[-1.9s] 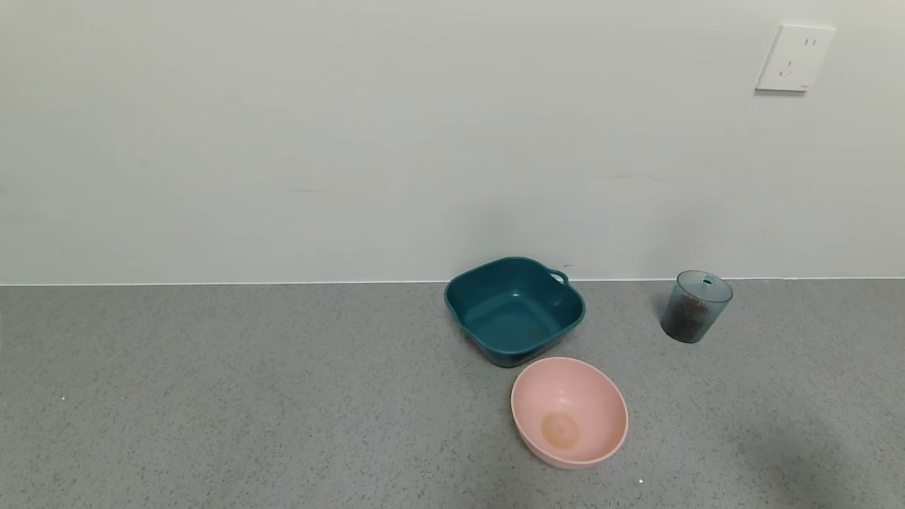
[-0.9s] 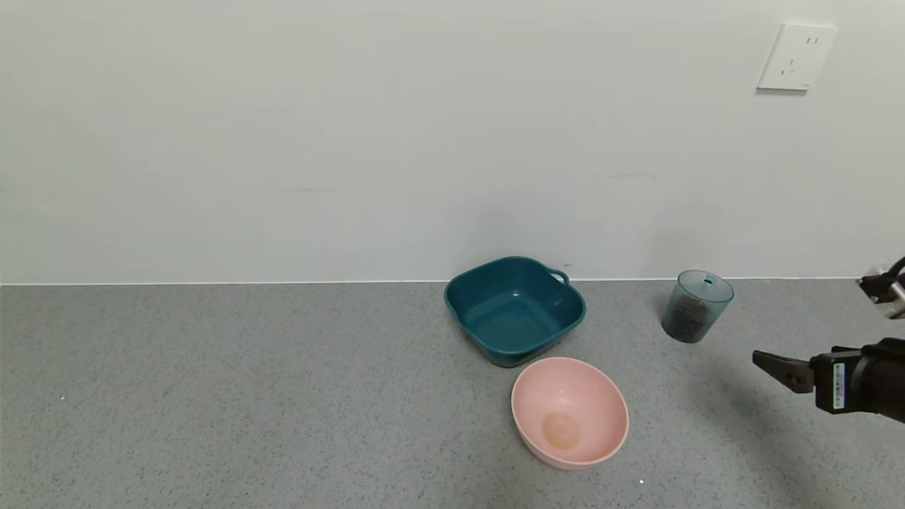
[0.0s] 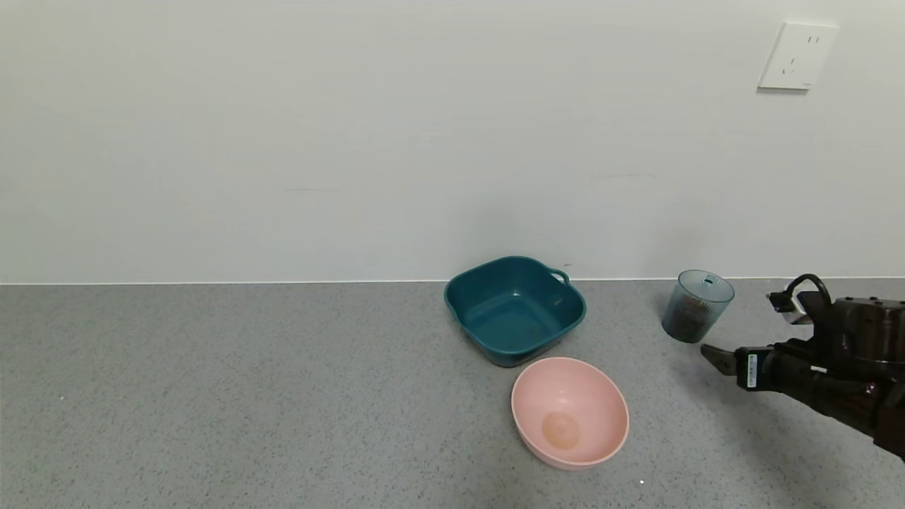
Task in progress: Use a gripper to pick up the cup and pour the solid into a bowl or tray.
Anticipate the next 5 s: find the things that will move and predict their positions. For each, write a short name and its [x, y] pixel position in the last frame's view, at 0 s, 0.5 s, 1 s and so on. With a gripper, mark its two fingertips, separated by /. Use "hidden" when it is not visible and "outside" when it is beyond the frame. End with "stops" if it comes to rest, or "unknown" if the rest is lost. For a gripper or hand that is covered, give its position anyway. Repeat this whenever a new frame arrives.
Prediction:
translucent blue cup: [696, 307] [696, 307] [696, 307] [696, 307] [696, 307] [696, 307] [696, 307] [695, 306] [694, 304] [694, 303] [703, 288]
brown coffee beans: [689, 320] [689, 320] [689, 320] [689, 320] [689, 320] [689, 320] [689, 320] [689, 318] [689, 317] [689, 315] [696, 302]
robot's right gripper: [708, 349]/[770, 348] [690, 337]/[748, 337] [678, 335]/[733, 336] [670, 321]/[722, 323] [664, 314]/[715, 316] [662, 306]/[712, 309] [661, 305]/[711, 309] [661, 300]/[711, 304] [665, 300]/[705, 303] [666, 300]/[707, 303] [672, 288]/[715, 290]

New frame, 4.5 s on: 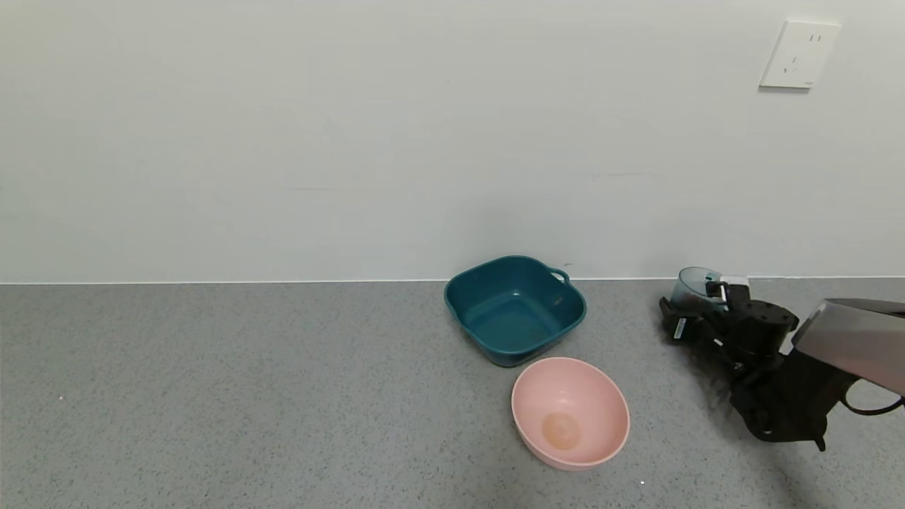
translucent blue cup: [694, 303] [704, 287] [703, 271] [686, 275] [663, 286] [643, 296] [631, 305] [629, 316] [624, 327] [621, 335] [615, 338]
brown coffee beans: [689, 315] [697, 301] [698, 287] [684, 289] [664, 299] [648, 307] [638, 315] [635, 324] [631, 334] [625, 342] [613, 351]
robot's right gripper: [667, 300]/[707, 302] [673, 288]/[716, 289] [674, 278]/[721, 269] [647, 292]/[692, 270] [637, 308]/[677, 276] [622, 322]/[656, 283] [621, 328]/[649, 285] [627, 336]/[646, 290] [624, 343]/[638, 296] [624, 349]/[632, 301] [620, 347]/[625, 300]

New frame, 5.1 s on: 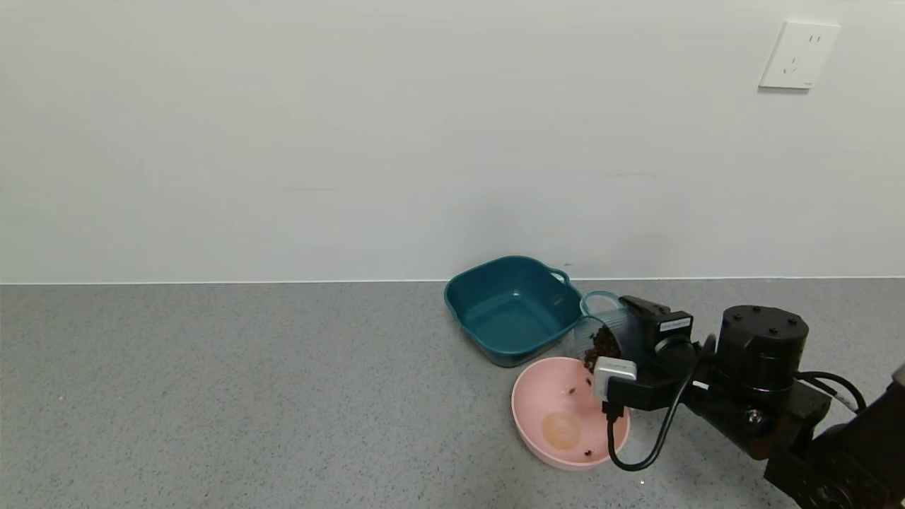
translucent blue cup: [614, 338] [614, 338] [614, 341] [615, 345] [616, 347] [618, 349] [620, 344] [623, 339] [646, 328] [683, 314] [688, 312]
brown coffee beans: [611, 352] [610, 356] [599, 374] [588, 392] [577, 405] [575, 407] [575, 406] [576, 403] [561, 427] stops
robot's right gripper: [620, 348]/[625, 301] [623, 348]/[622, 302] [624, 347]/[618, 303] [625, 352]/[618, 308] [625, 356]/[619, 312] [626, 358]/[620, 314] [626, 362]/[627, 315] [626, 354]/[637, 306] [641, 349]/[666, 304] [670, 336]/[707, 299] [662, 336]/[706, 311]

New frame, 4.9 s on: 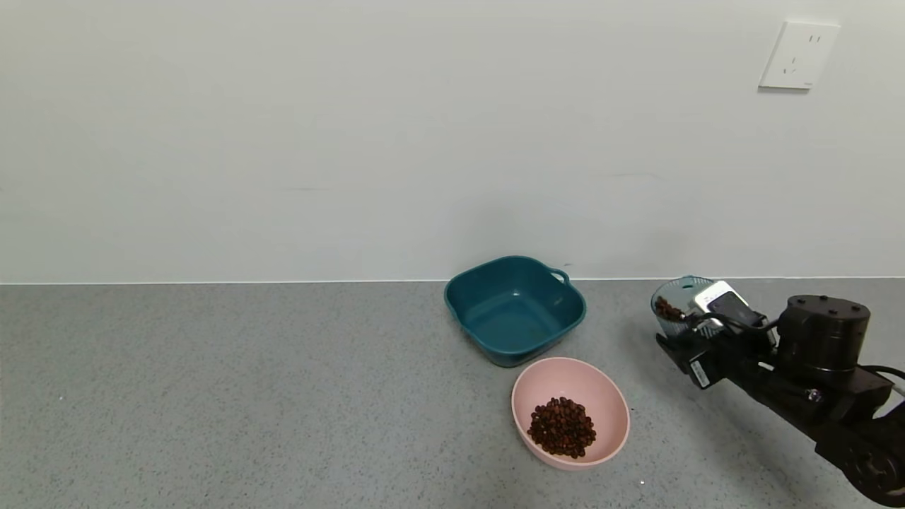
translucent blue cup: [689, 312] [681, 309] [667, 298] [653, 291] [642, 292] [640, 296] stops
robot's right gripper: [664, 337]/[708, 310] [647, 326]/[694, 314] [638, 311]/[685, 305] [624, 296]/[668, 293] [617, 297]/[659, 294] [613, 300]/[654, 297] [611, 302]/[653, 299] [610, 303]/[657, 299] [609, 310]/[659, 305] [622, 313]/[676, 306] [659, 318]/[720, 308]

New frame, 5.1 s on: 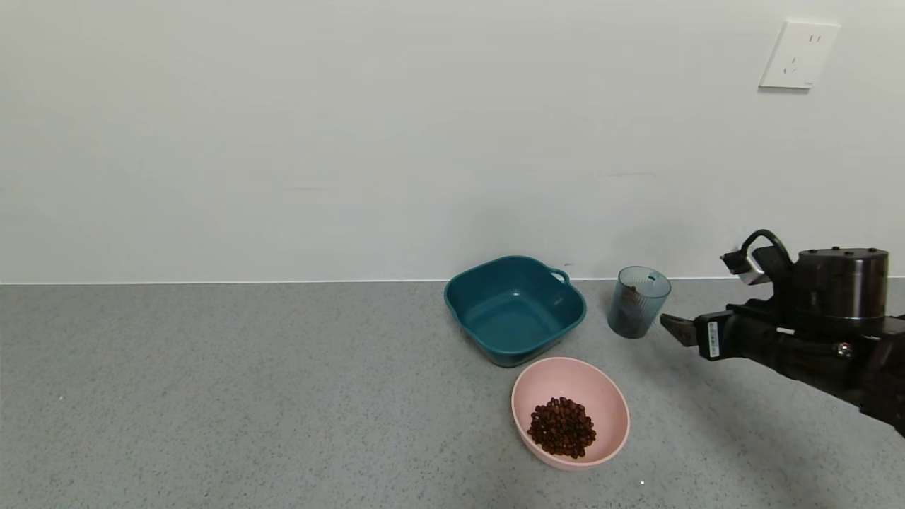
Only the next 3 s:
robot's right gripper: [667, 319]/[729, 308] [741, 333]/[817, 318] [868, 400]/outside outside outside outside outside

